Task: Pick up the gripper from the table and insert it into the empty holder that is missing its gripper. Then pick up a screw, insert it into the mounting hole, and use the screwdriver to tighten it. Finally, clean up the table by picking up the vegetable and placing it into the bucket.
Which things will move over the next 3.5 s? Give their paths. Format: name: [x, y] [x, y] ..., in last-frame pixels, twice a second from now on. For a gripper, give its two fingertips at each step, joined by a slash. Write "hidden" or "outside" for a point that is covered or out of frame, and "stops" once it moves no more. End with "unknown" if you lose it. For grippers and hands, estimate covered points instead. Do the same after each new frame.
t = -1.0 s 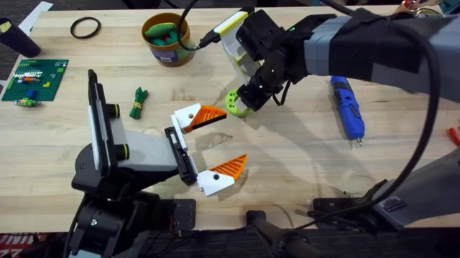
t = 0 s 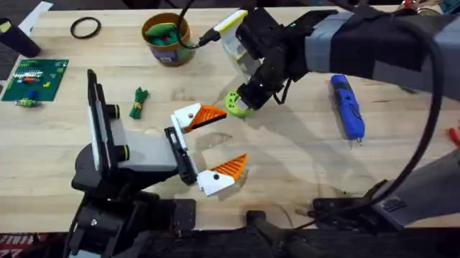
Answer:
right gripper: [240, 108]/[246, 113] [241, 109]/[245, 113] [242, 110]/[244, 113] [242, 110]/[244, 113] [242, 108]/[245, 110] [243, 93]/[246, 95] [244, 79]/[247, 80] [245, 67]/[248, 69]

